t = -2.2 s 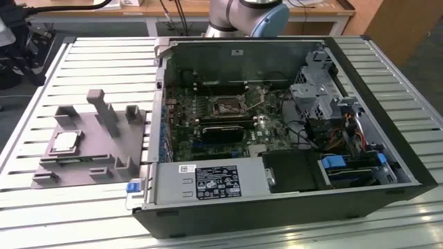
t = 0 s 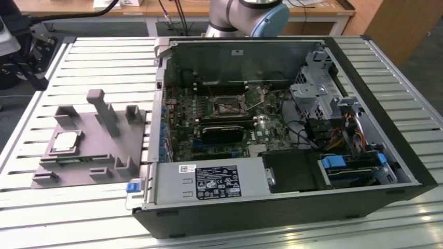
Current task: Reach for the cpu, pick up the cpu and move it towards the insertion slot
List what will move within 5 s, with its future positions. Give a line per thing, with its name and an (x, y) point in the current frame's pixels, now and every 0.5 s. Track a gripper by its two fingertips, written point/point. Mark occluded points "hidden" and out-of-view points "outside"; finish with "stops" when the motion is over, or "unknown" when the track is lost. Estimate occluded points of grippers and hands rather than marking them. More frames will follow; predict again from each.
black robot gripper: (42, 90)/(46, 88) (42, 91)/(46, 89) (43, 92)/(47, 90) (44, 93)/(48, 91) (45, 95)/(49, 93) (45, 96)/(50, 94) (46, 97)/(50, 95) (47, 99)/(51, 97) (47, 102)/(53, 100) (44, 105)/(56, 103) (40, 107)/(61, 105)

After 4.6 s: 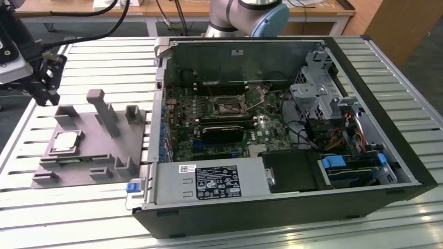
black robot gripper: (44, 105)/(56, 104) (39, 108)/(62, 106) (36, 110)/(67, 108) (38, 112)/(69, 110) (40, 115)/(71, 112) (42, 117)/(72, 114) (44, 119)/(74, 117) (45, 122)/(75, 120) (46, 126)/(76, 124) (47, 128)/(76, 126) (48, 131)/(77, 129)

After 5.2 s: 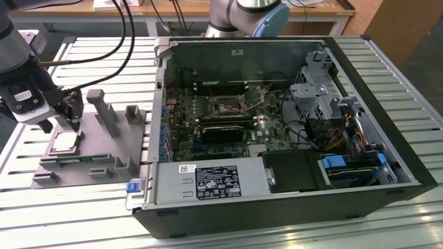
black robot gripper: (48, 132)/(78, 130) (48, 134)/(78, 132) (47, 136)/(79, 134) (46, 138)/(78, 135) (46, 140)/(78, 137) (45, 142)/(78, 139) (46, 143)/(78, 140) (47, 144)/(78, 140) stops

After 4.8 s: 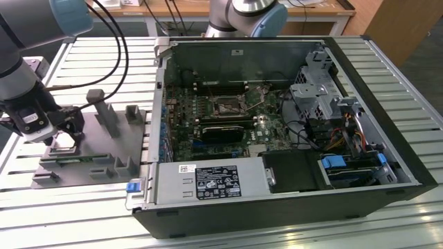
silver CPU chip: (65, 141) (65, 141) (65, 141) (65, 140) (63, 139) (62, 137) (60, 135) (59, 134) (59, 133) (57, 132) (55, 130)
black robot gripper: (49, 145)/(78, 142) (50, 146)/(79, 142) (52, 146)/(78, 143) (54, 146)/(76, 143) (52, 144)/(75, 142) (50, 143)/(74, 140) (48, 141)/(73, 138) (48, 140)/(73, 138) (47, 140)/(72, 137) (46, 138)/(71, 136) (44, 136)/(69, 134)

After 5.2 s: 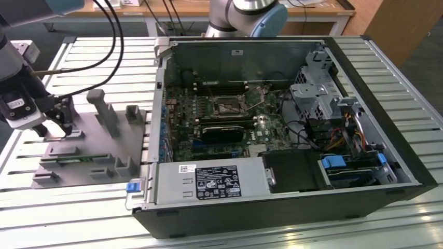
silver CPU chip: (55, 129) (53, 128) (52, 127) (52, 126) (51, 126) (50, 125) (50, 124) (49, 123) (48, 122) (46, 120) (45, 118)
black robot gripper: (43, 136)/(69, 133) (42, 134)/(68, 132) (41, 133)/(67, 131) (40, 133)/(67, 131) (39, 132)/(66, 130) (39, 131)/(66, 129) (38, 130)/(65, 128) (37, 129)/(64, 127) (35, 128)/(63, 126) (33, 126)/(61, 124) (32, 124)/(59, 122)

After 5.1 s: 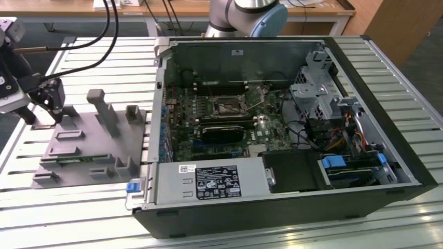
silver CPU chip: (44, 118) (43, 116) (42, 114) (41, 113) (40, 112) (39, 111) (38, 110) (37, 109) (35, 107) stops
black robot gripper: (31, 124)/(59, 122) (30, 122)/(58, 120) (29, 121)/(57, 119) (28, 120)/(56, 118) (27, 119)/(56, 116) (26, 118)/(55, 115) (25, 117)/(54, 114) (23, 115)/(53, 113) (22, 114)/(51, 112) (20, 112)/(50, 110) (19, 111)/(49, 109)

